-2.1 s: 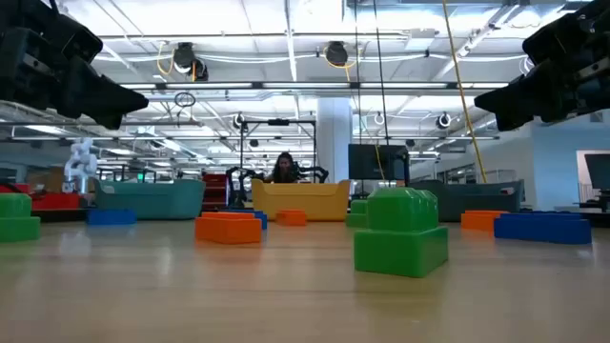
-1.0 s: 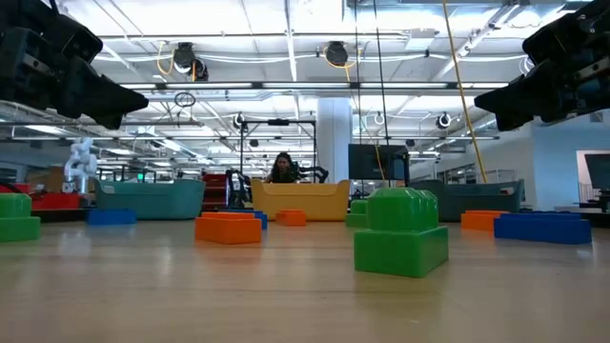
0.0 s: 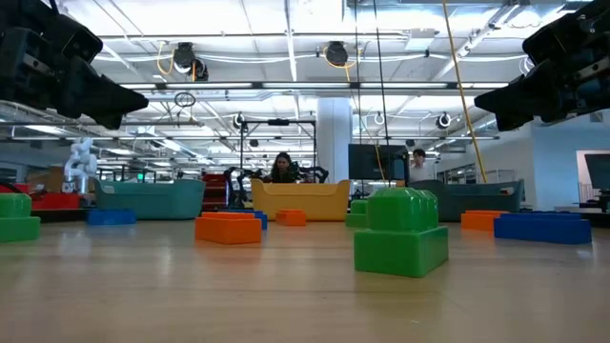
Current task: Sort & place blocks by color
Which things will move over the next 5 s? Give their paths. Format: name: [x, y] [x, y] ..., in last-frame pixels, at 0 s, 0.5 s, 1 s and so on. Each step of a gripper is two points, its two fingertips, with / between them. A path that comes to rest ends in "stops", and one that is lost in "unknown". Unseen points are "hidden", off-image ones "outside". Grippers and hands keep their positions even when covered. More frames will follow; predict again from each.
blue block: [112, 216] [112, 216] [112, 216] [112, 216] [112, 216] [112, 216] [112, 216] [112, 216] [114, 216] [136, 196] [166, 165]
robot's left gripper: [147, 104]/[143, 101] [147, 104]/[143, 101] [153, 62]/[149, 58] [162, 64]/[159, 58] [166, 110]/[170, 101] [115, 170]/[126, 175] [97, 184]/[115, 195] [104, 207]/[117, 220] [104, 220]/[117, 229] [116, 208]/[125, 211] [164, 156]/[174, 158]
robot's right gripper: [481, 113]/[481, 113] [481, 113]/[481, 113] [478, 101]/[478, 101] [478, 100]/[478, 100] [478, 63]/[478, 63] [475, 66]/[475, 66] [462, 75]/[460, 79] [463, 67]/[460, 76] stops

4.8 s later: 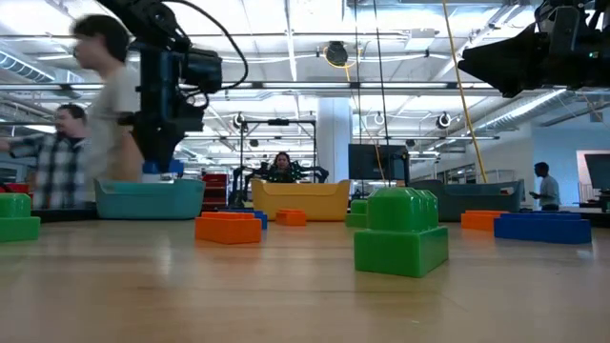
robot's left gripper: [155, 168]/[164, 170] [162, 166]/[173, 167] [160, 165]/[189, 167] [166, 165]/[194, 166] [249, 128]/[267, 116] [290, 44]/[297, 14] [239, 95]/[250, 86] [263, 86]/[277, 74] [272, 86]/[285, 75] [270, 101]/[284, 93] [272, 98]/[285, 91]
robot's right gripper: [463, 67]/[460, 75] [463, 66]/[460, 75] [463, 72]/[459, 80] [463, 81]/[460, 90] [477, 70]/[465, 86] [468, 62]/[459, 78] [433, 104]/[434, 111] [447, 142]/[455, 147] [479, 165]/[493, 168] [478, 193]/[500, 192] [489, 216]/[508, 212]

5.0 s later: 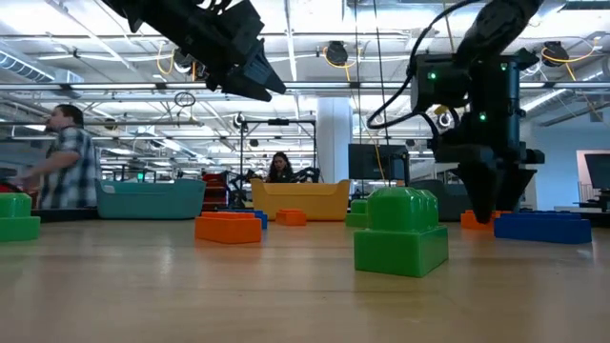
orange block: [487, 220] [478, 219] [379, 140] [329, 135] hidden hidden hidden hidden hidden hidden hidden
robot's left gripper: [272, 98]/[285, 91] [273, 94]/[287, 87] [282, 76]/[296, 67] [278, 86]/[291, 78] [278, 87]/[291, 80] [276, 89]/[289, 82] [276, 90]/[288, 83] [253, 97]/[264, 90] [239, 111]/[248, 106] [239, 111]/[249, 106] [250, 99]/[260, 93]
robot's right gripper: [489, 216]/[508, 212] [485, 219]/[491, 217] [358, 126]/[363, 128] [325, 145]/[331, 147] [327, 166]/[335, 167] [324, 155]/[335, 157] [336, 126]/[343, 131] [356, 144]/[367, 151] [368, 177]/[383, 180] [361, 204]/[380, 205] [380, 217]/[395, 214]

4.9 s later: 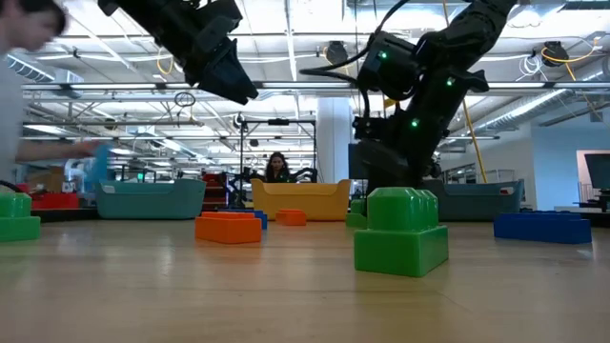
green block: [367, 214] [367, 214] [367, 214] [374, 184] [382, 154] [405, 152] [437, 169] hidden hidden hidden hidden
robot's left gripper: [248, 102]/[257, 96] [252, 97]/[262, 91] [252, 97]/[262, 91] [252, 97]/[262, 91] [256, 92]/[266, 85] stops
robot's right gripper: [371, 213]/[388, 211] [384, 216]/[393, 215] [384, 216]/[391, 214] [376, 192]/[383, 192] [379, 150]/[386, 149] [423, 152]/[431, 150] [456, 169]/[465, 166] [462, 182]/[474, 177] [447, 173]/[464, 166] [436, 137]/[447, 145] [490, 98]/[468, 122]

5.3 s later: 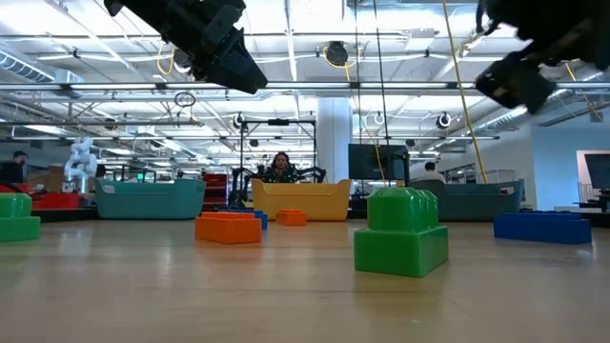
green block: hidden hidden hidden hidden [608, 20] [514, 70] [432, 117] [436, 142] [459, 159] hidden hidden
robot's left gripper: [257, 91]/[267, 85] [256, 89]/[269, 76] [256, 84]/[268, 67] [256, 83]/[267, 69] [256, 85]/[268, 72] [259, 79]/[272, 65] [260, 78]/[272, 64] [260, 73]/[272, 57] [258, 73]/[271, 58] [259, 90]/[275, 74] [260, 96]/[276, 82]
robot's right gripper: [595, 52]/[533, 96] outside outside outside outside [535, 110]/[518, 111] [432, 127]/[433, 124] [442, 149]/[446, 146] [464, 166]/[469, 163] [459, 175]/[470, 169] [457, 176]/[473, 169]

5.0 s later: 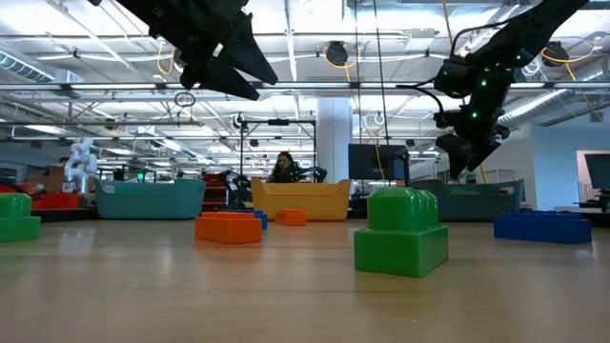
blue block: [241, 219] [241, 219] [241, 219] [241, 219] [241, 219] [241, 219] [241, 219] [241, 219] [241, 219] [226, 194] [205, 160]
robot's left gripper: [260, 96]/[276, 82] [260, 95]/[276, 83] [260, 96]/[276, 84] [260, 95]/[276, 84] [259, 99]/[275, 87] [228, 148]/[236, 140] [239, 165]/[242, 159] [243, 184]/[237, 185] [237, 218]/[224, 224] [220, 218]/[214, 221] [189, 147]/[192, 149]
robot's right gripper: [457, 176]/[473, 169] [445, 169]/[460, 167] [456, 155]/[467, 158] [504, 165]/[509, 162] [509, 173]/[511, 173] [447, 143]/[446, 152] [389, 99]/[388, 113] [387, 97]/[384, 109] [388, 93]/[385, 105] [394, 91]/[390, 103] [398, 84]/[394, 97]

